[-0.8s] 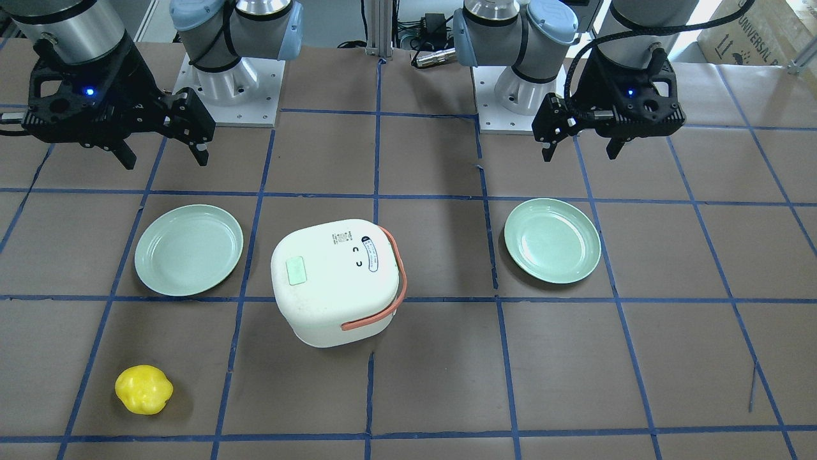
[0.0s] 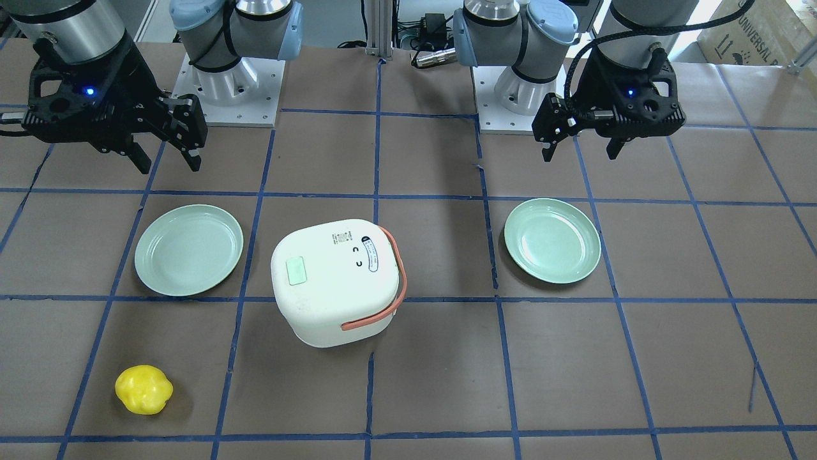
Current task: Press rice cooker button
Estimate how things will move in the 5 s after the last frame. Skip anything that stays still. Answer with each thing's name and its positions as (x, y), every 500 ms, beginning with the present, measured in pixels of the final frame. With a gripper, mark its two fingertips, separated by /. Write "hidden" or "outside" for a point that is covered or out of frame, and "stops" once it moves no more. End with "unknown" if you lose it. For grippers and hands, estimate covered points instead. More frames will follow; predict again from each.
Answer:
robot's right gripper: (200, 165)/(141, 167) (187, 178)/(178, 178) (226, 213)/(226, 213) (252, 249)/(251, 249) (269, 273)/(266, 274) (279, 274)/(276, 275) (288, 274)/(285, 275) (291, 274)/(287, 275) (292, 275)/(289, 276) stops

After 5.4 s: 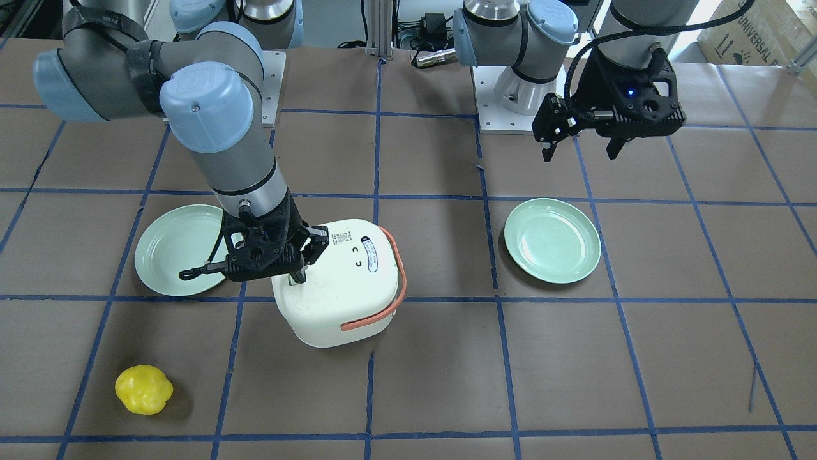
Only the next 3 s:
white rice cooker lid: (336, 270) (337, 267) (351, 255) (367, 242) (383, 228) stops
robot's right gripper: (299, 278)/(296, 279) (313, 272)/(281, 278) (315, 247)/(254, 257) (267, 224)/(203, 230) (226, 183)/(159, 184) (216, 159)/(150, 158) (216, 151)/(152, 149)

